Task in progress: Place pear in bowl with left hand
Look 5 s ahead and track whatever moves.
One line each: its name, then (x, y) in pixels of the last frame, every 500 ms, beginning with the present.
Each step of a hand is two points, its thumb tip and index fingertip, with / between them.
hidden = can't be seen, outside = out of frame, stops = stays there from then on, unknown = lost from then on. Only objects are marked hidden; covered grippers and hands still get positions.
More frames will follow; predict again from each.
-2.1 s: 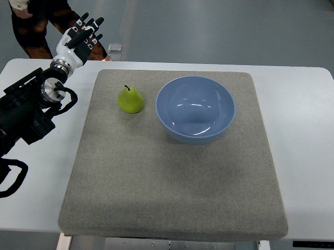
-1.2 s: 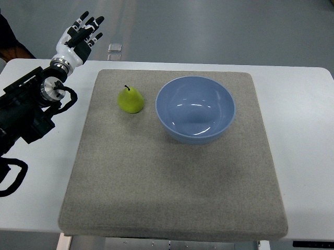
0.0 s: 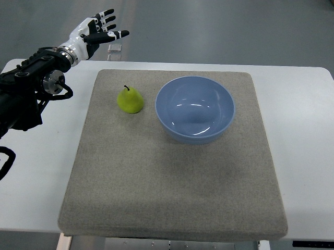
green pear: (130, 101) (130, 101) (130, 101) (130, 101) (130, 101) (130, 101) (131, 102) (130, 105) (135, 94) (150, 75) (183, 73)
white and black robot hand: (128, 33)/(113, 10) (139, 59)/(138, 26) (136, 87)/(155, 49) (125, 97)/(152, 67) (121, 105)/(150, 79) (122, 110)/(150, 86) (120, 116)/(148, 94) (122, 118)/(143, 101) (129, 109)/(148, 91) (146, 92)/(164, 71) (178, 91)/(200, 69)

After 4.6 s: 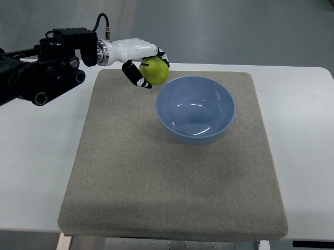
green pear: (154, 70) (192, 76) (197, 89) (194, 102) (191, 108) (188, 113) stops
white and black robot hand: (151, 87)/(169, 66) (187, 94)/(210, 72) (191, 107)/(215, 85) (187, 118)/(210, 99) (188, 115)/(215, 89) (189, 109)/(221, 74) (175, 74)/(196, 30) (157, 63)/(160, 22) (141, 55)/(133, 21) (130, 47)/(119, 24) (119, 40)/(105, 27)
human hand: outside outside outside outside outside (29, 21)/(23, 22) (110, 8)/(105, 12) (135, 6)/(131, 9) (170, 13)/(167, 15) (234, 31)/(230, 31) (297, 48)/(293, 46)

